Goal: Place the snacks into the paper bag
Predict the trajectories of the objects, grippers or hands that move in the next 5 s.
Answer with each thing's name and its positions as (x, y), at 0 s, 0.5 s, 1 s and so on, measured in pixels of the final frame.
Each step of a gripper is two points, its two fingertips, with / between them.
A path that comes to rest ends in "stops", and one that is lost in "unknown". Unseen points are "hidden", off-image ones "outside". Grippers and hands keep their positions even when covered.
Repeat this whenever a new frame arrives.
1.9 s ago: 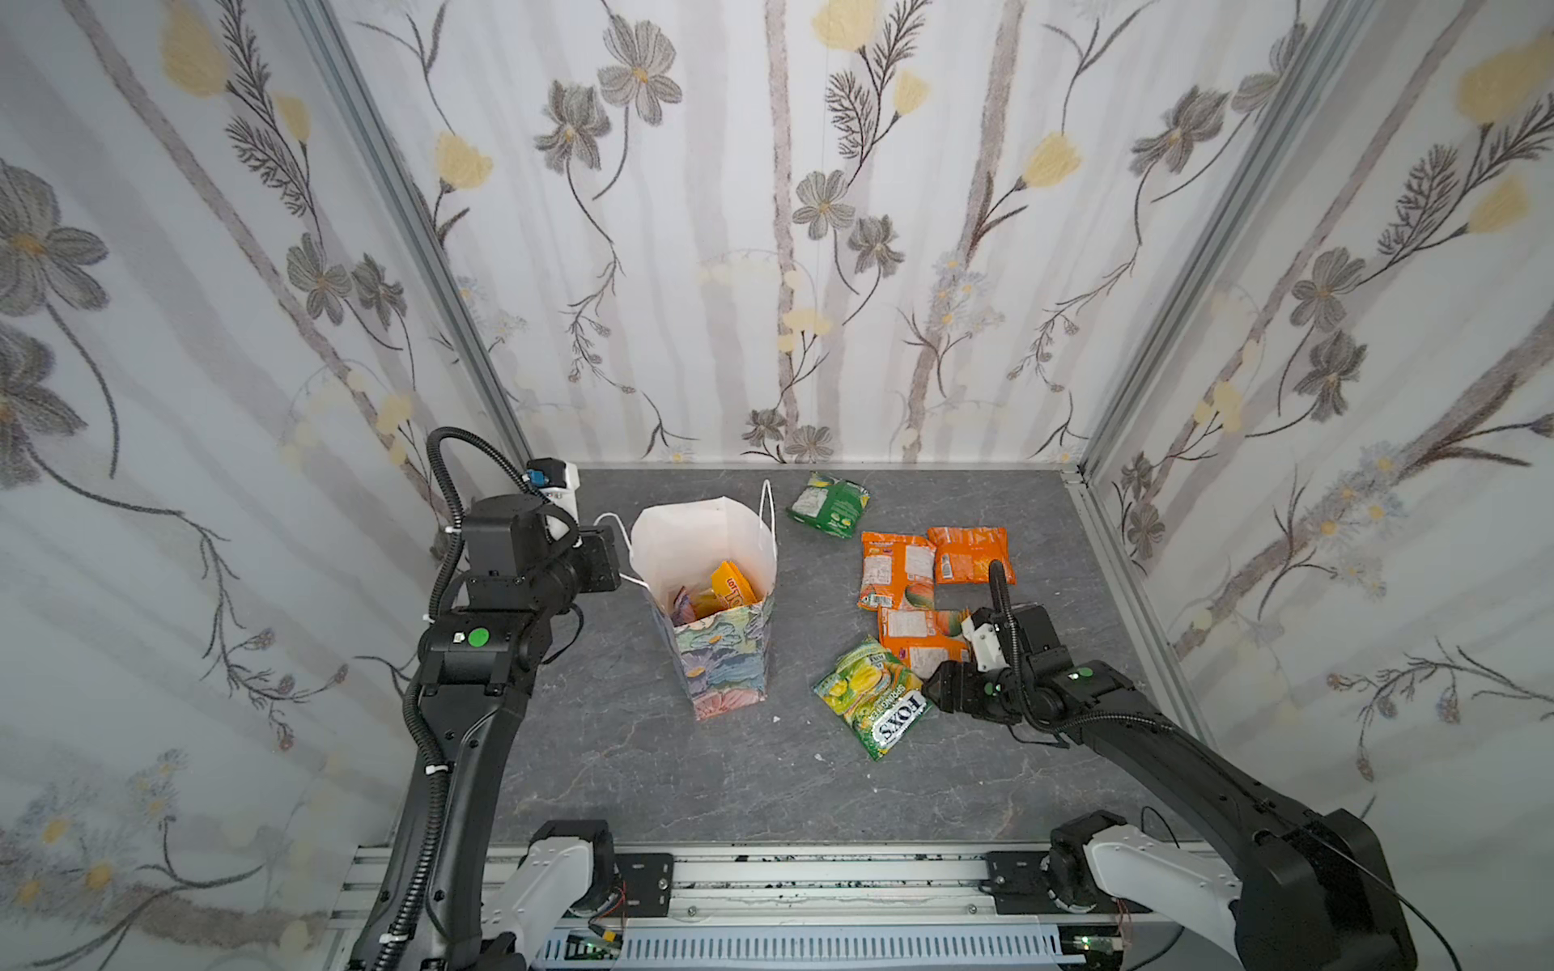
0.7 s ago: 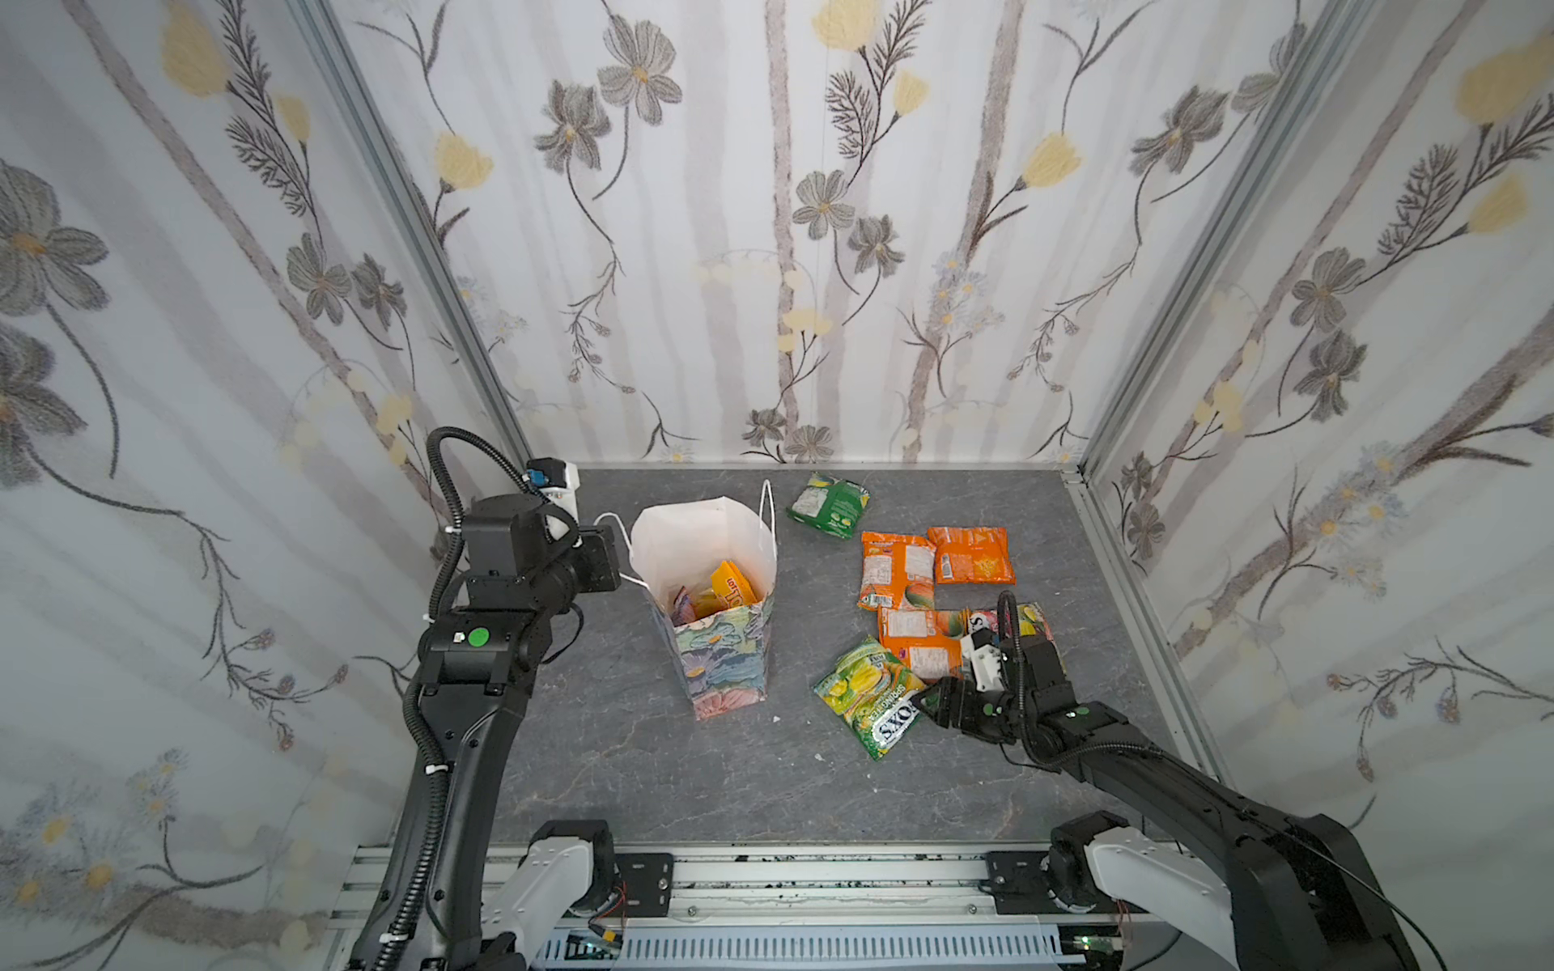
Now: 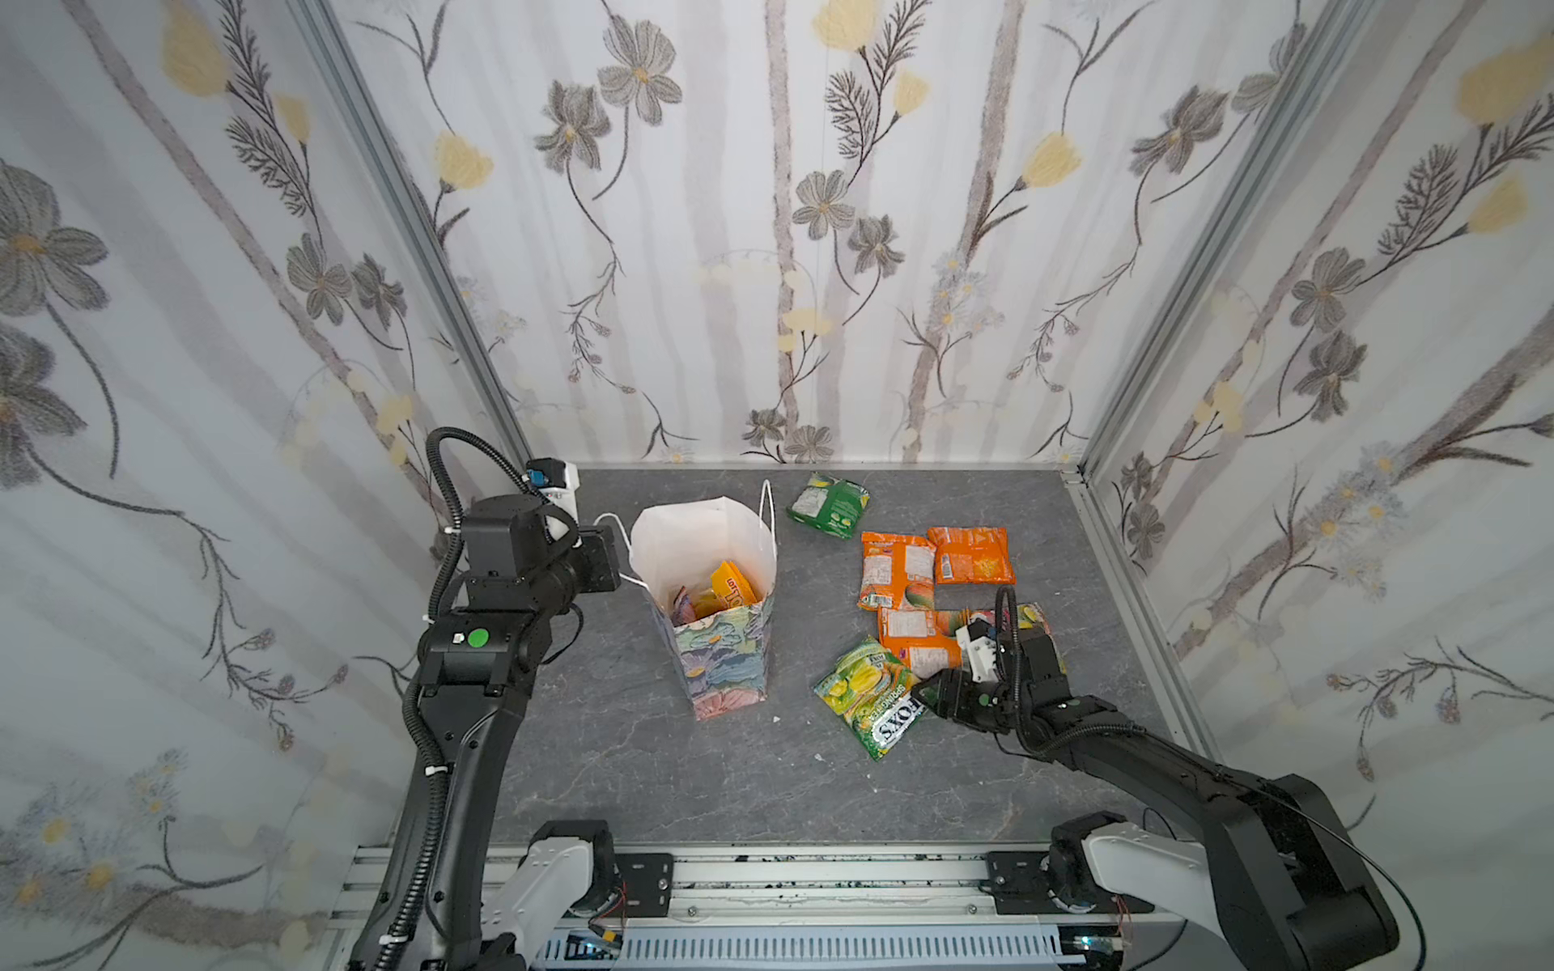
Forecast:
yellow-green Fox's candy packet: (872, 697) (872, 697) (869, 697) (868, 670) (866, 642) (855, 613) (847, 581) (837, 524) (822, 463) (775, 448) (734, 466)
robot's right gripper: (912, 694)/(934, 703) (912, 695)/(925, 700) (917, 692)/(918, 693) (908, 659)/(909, 659) (887, 631)/(887, 631) (871, 600)/(871, 600) (867, 570)/(868, 570) (862, 514)/(862, 513) (842, 452)/(842, 452) (800, 426)/(800, 425) (754, 449)/(755, 449)

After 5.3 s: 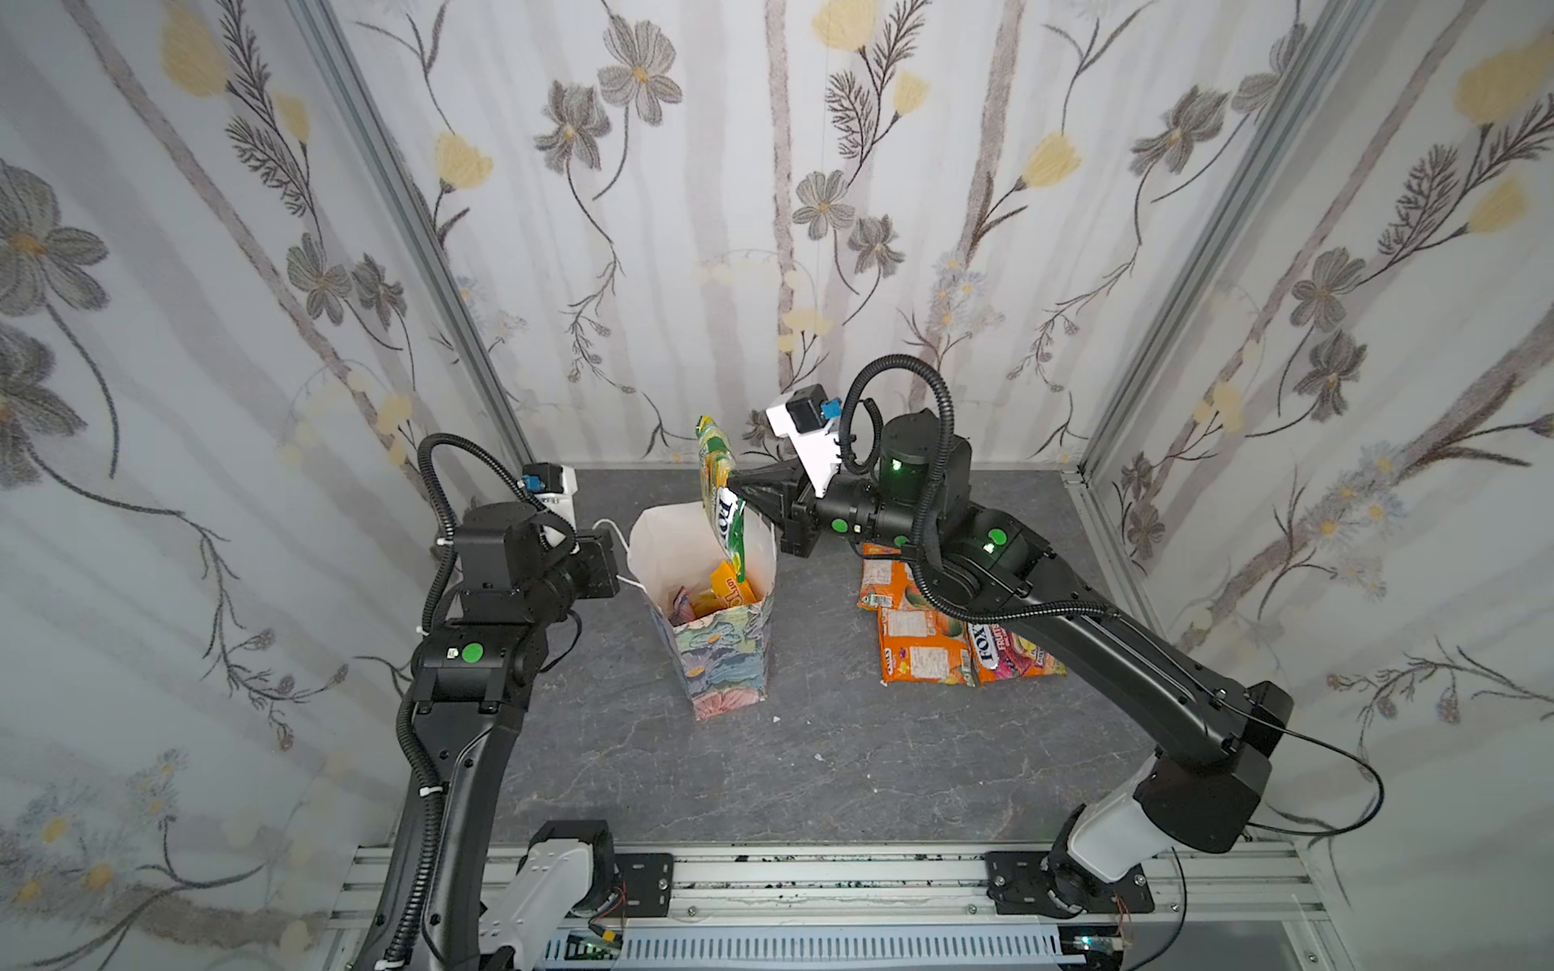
yellow-green Fox's candy packet: (721, 495) (727, 522) (734, 531) (741, 537) (747, 545) (739, 566) (731, 585) (731, 585) (727, 580) (717, 574) (743, 578)
floral paper bag: (711, 604) (711, 604) (711, 604) (711, 604) (711, 604) (714, 606) (716, 607) (717, 607) (715, 600) (717, 583) (748, 595)
robot's right gripper: (731, 481)/(732, 480) (732, 503)/(732, 502) (734, 507)/(735, 507) (738, 515)/(739, 515) (750, 527)/(751, 526) (742, 530)/(756, 519) (760, 509)/(793, 488) (771, 520)/(809, 506) (765, 489)/(766, 489) (763, 494)/(764, 494) (765, 488)/(798, 470)

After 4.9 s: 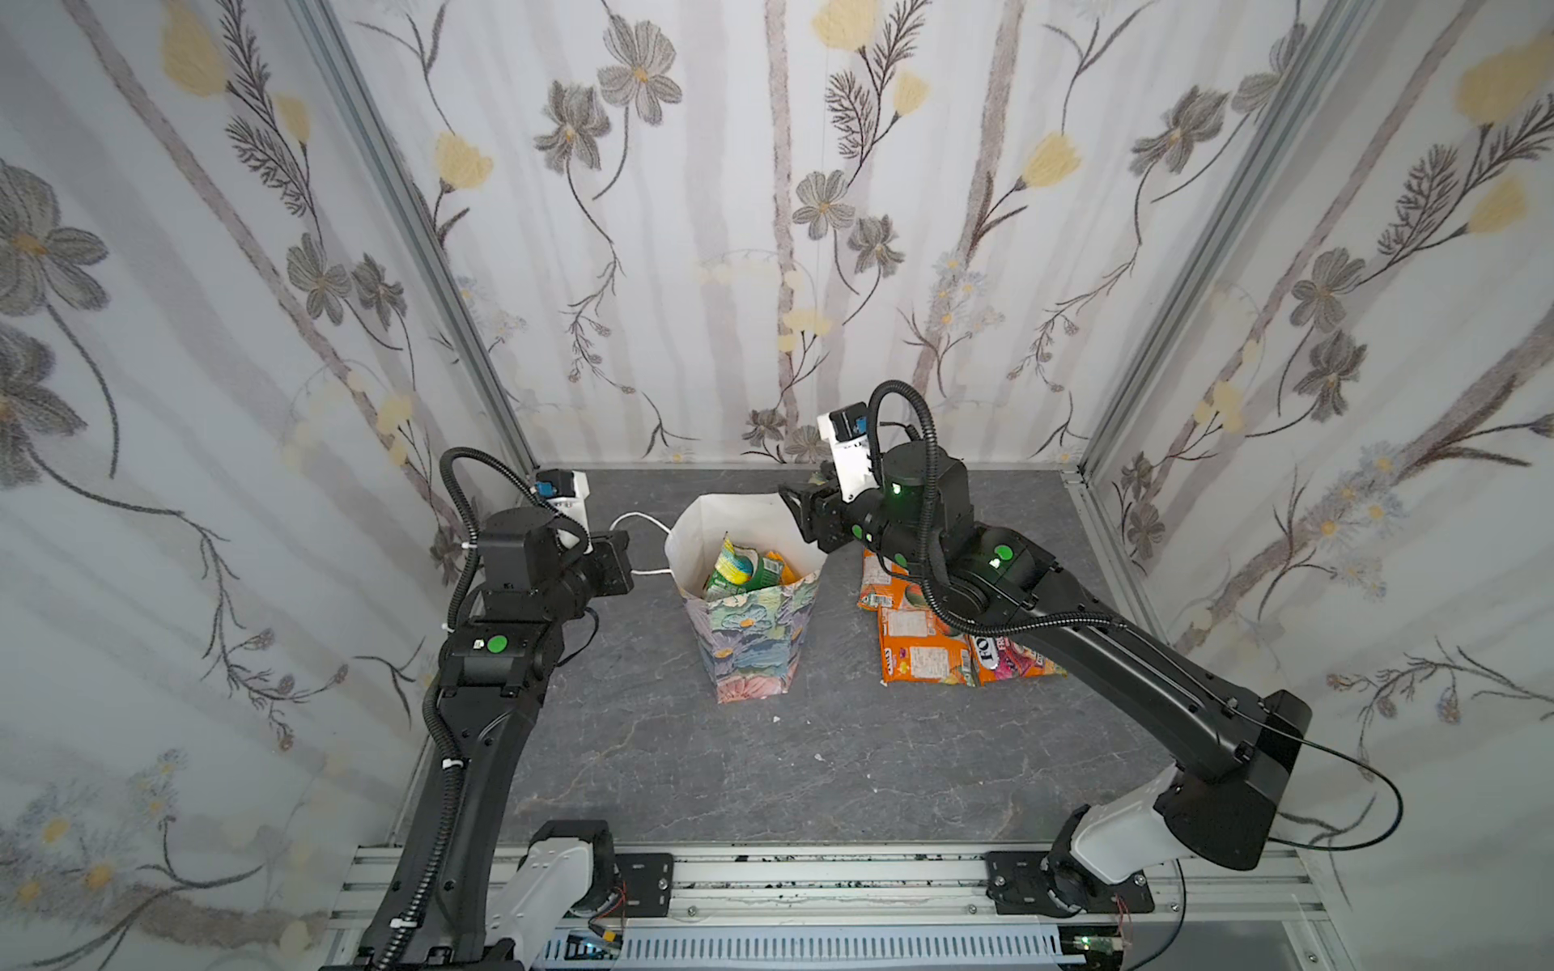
robot's left gripper: (623, 536)/(625, 536) (649, 531)/(650, 531) (687, 550)/(688, 550) (681, 543)/(682, 543) (664, 544)/(665, 545) (643, 545)/(645, 545) (614, 532)/(616, 532) stops
robot's right gripper: (777, 490)/(816, 472) (689, 506)/(721, 485) (718, 558)/(751, 542) (721, 569)/(751, 555) (736, 548)/(737, 548) (720, 523)/(740, 514) (861, 490)/(904, 478) (967, 538)/(1008, 545) (974, 559)/(1017, 568) (1026, 602)/(1068, 619) (1022, 604)/(1058, 624)

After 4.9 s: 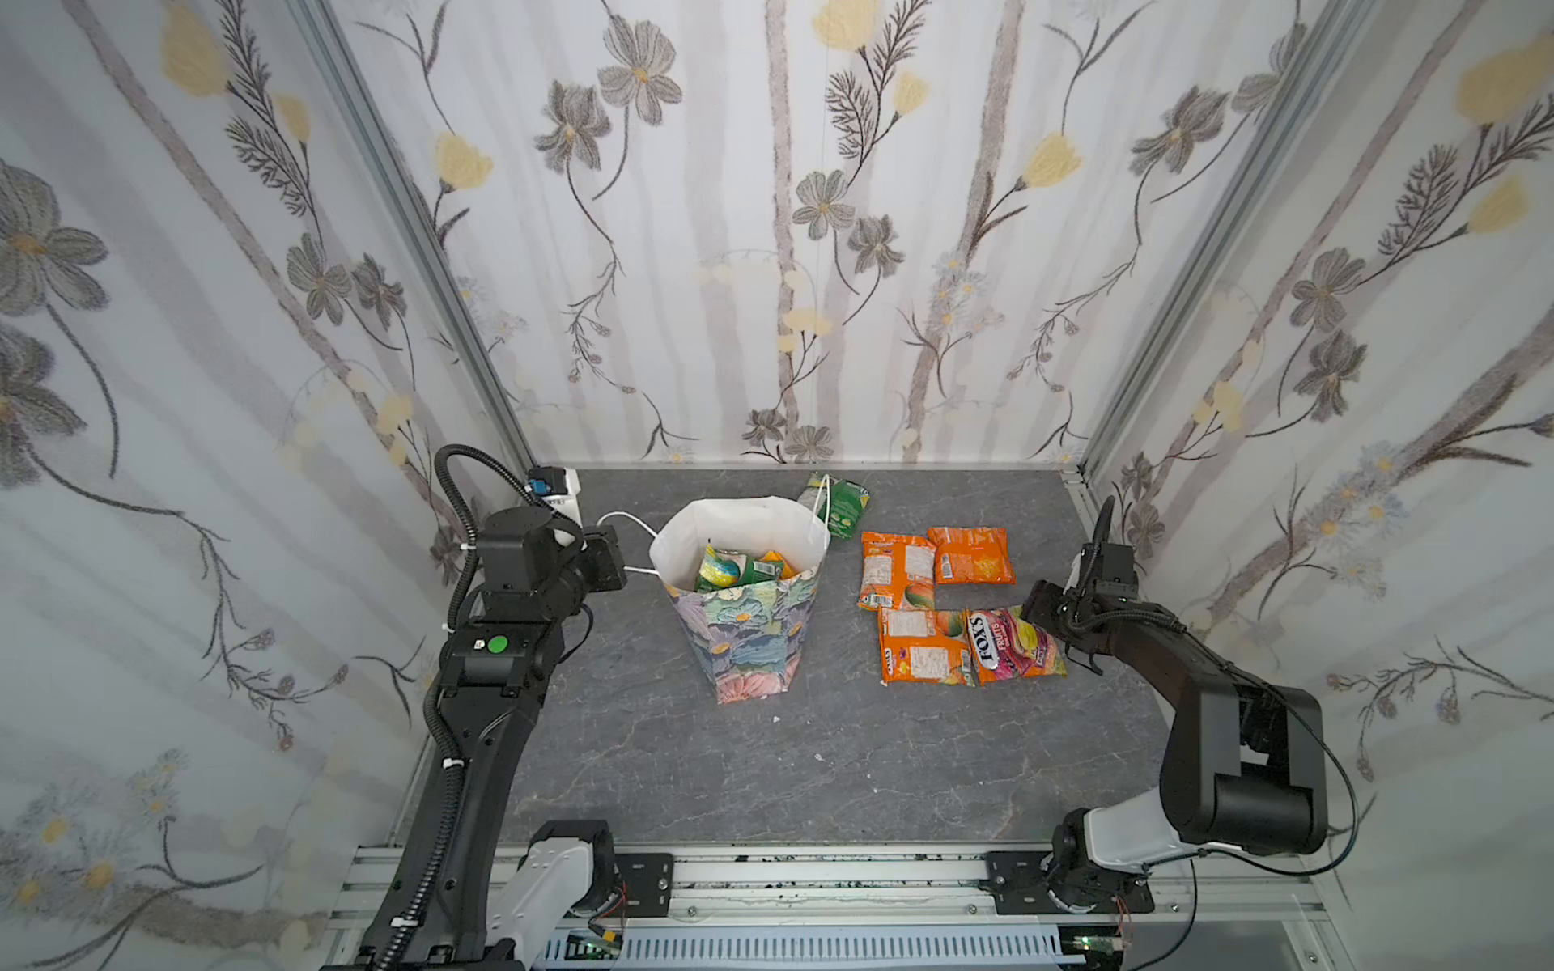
pink Fox's candy packet: (1013, 643) (1013, 643) (1013, 643) (1014, 638) (1025, 622) (1019, 584) (983, 537) (929, 494) (856, 467) (795, 474) (748, 500)
robot's right gripper: (1026, 605)/(1063, 625) (1017, 601)/(1050, 618) (1014, 606)/(1042, 618) (1022, 605)/(1023, 606) (1034, 582)/(1035, 582) (1028, 533)/(1029, 534) (993, 486)/(994, 486) (934, 437)/(935, 437) (870, 402)/(871, 402) (769, 393)/(770, 393) (714, 442)/(715, 441)

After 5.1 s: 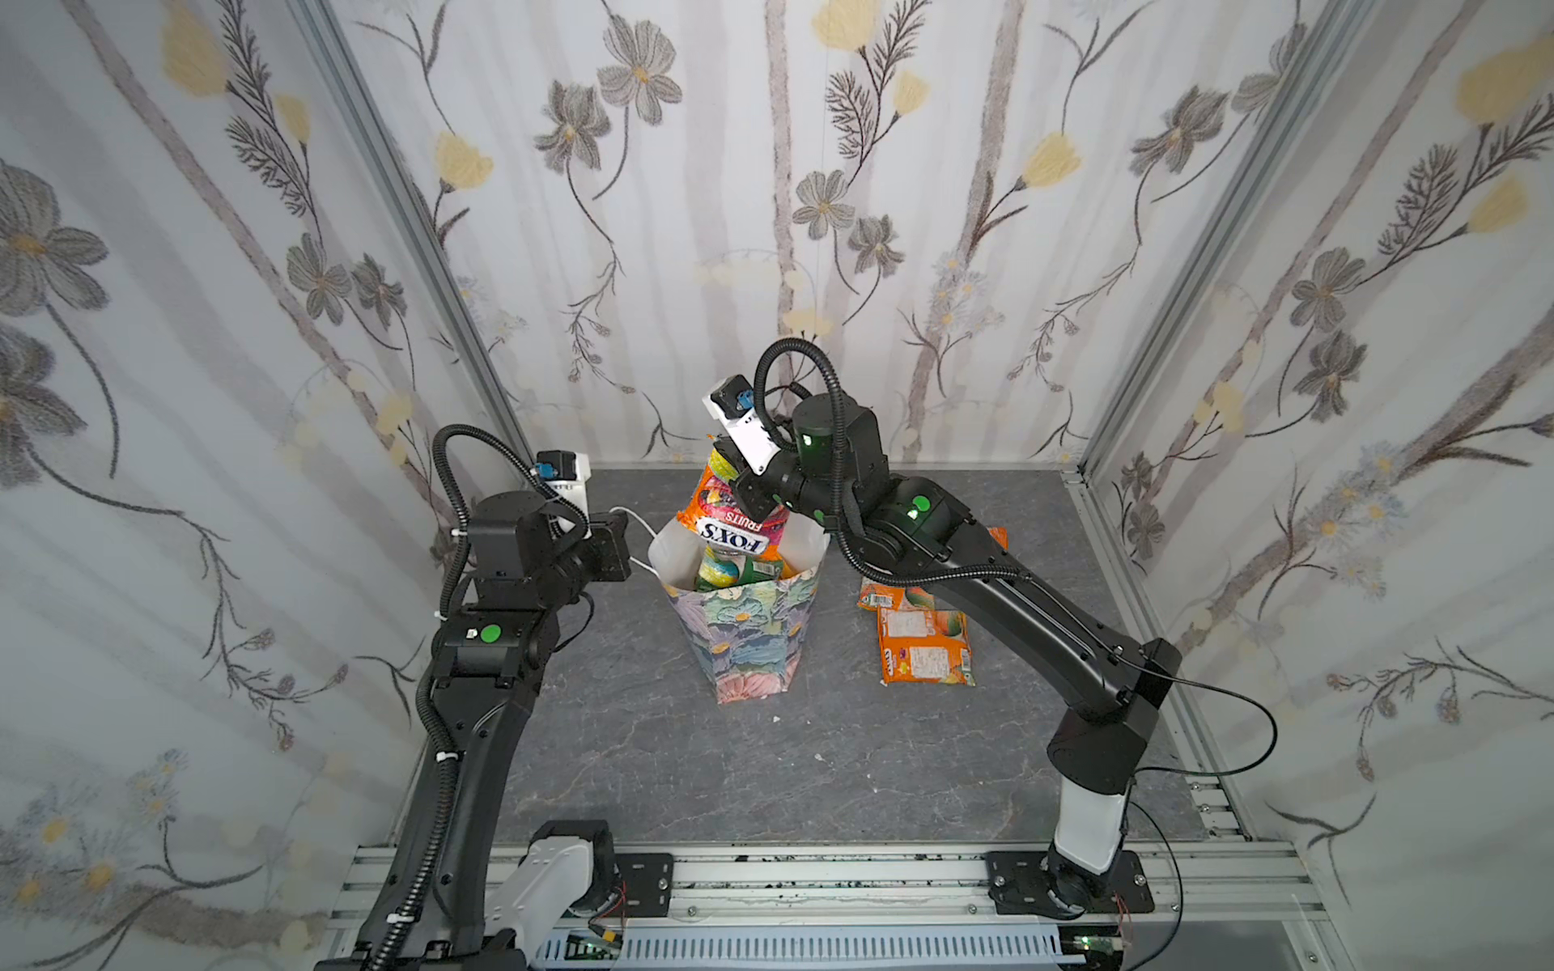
pink Fox's candy packet: (738, 505) (745, 534) (758, 553) (757, 583) (755, 600) hidden hidden hidden hidden hidden hidden
robot's right gripper: (719, 444)/(720, 443) (725, 468)/(726, 467) (740, 490)/(741, 489) (737, 522)/(738, 521) (711, 543)/(724, 524) (701, 533)/(718, 510) (748, 516)/(767, 495) (903, 504)/(930, 494) (938, 562)/(971, 564) (946, 599)/(985, 602) (946, 609)/(982, 613)

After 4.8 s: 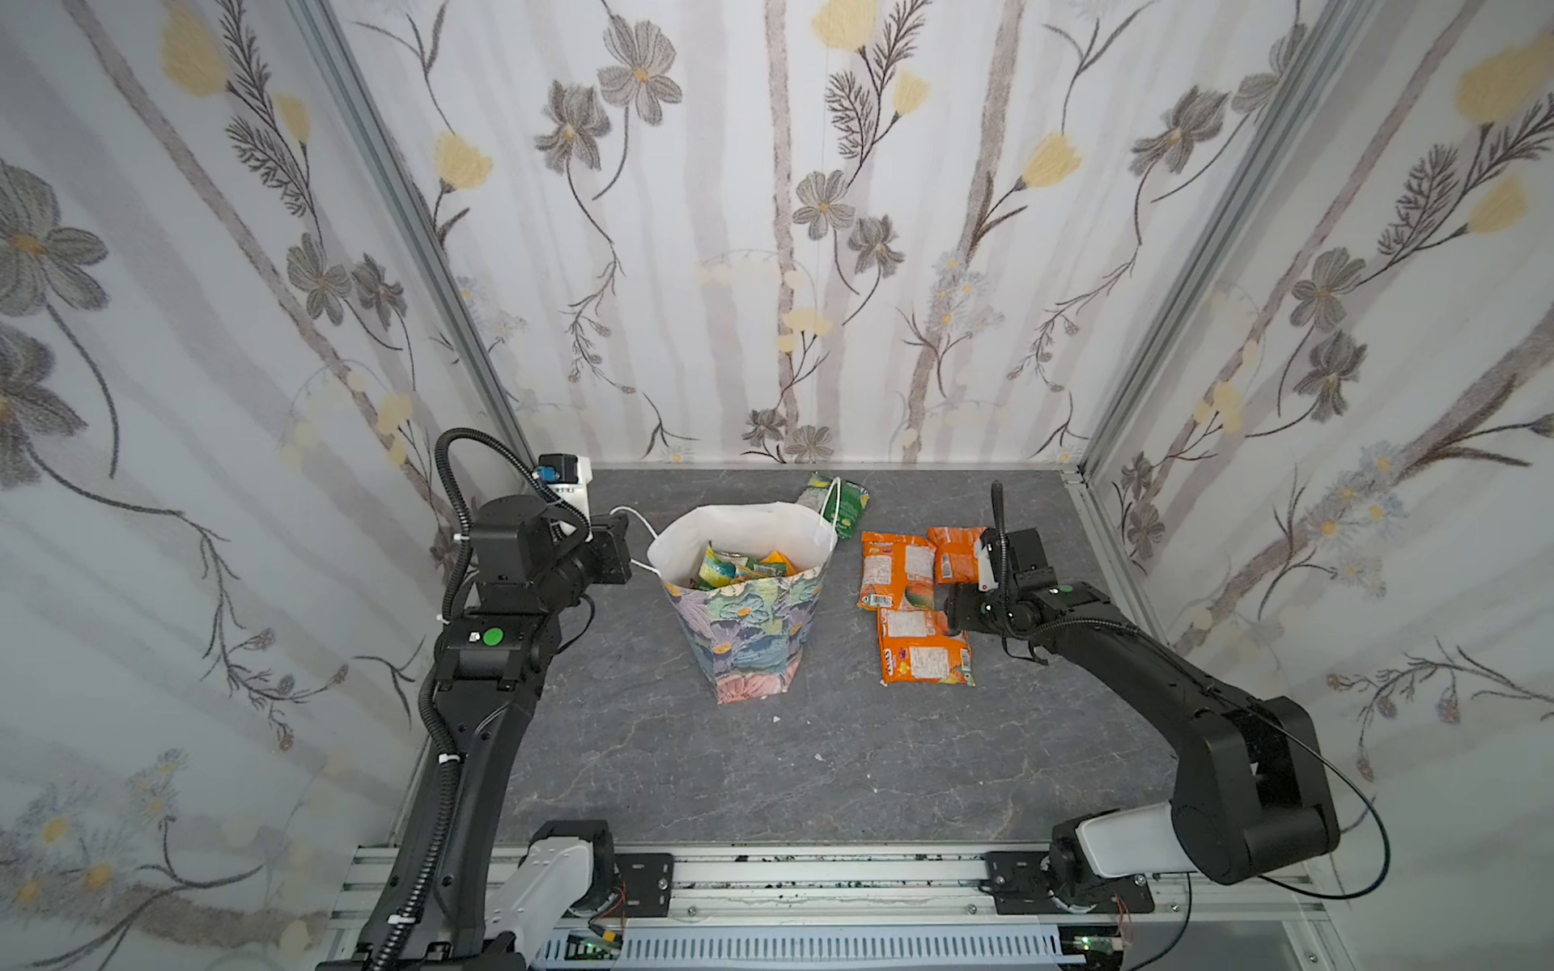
orange snack packet: (923, 646) (923, 646) (923, 646) (923, 646) (923, 646) (923, 646) (925, 644) (932, 637) (945, 630) (950, 619) (947, 601)
robot's right gripper: (946, 608)/(984, 612) (939, 612)/(974, 617) (939, 619)/(973, 625) (936, 618)/(969, 625) (936, 616)/(961, 622) (943, 619)/(958, 622) (953, 618)/(953, 618) (960, 603)/(961, 603) (963, 590)/(964, 590) (964, 574)/(965, 575) (956, 563)/(957, 563)

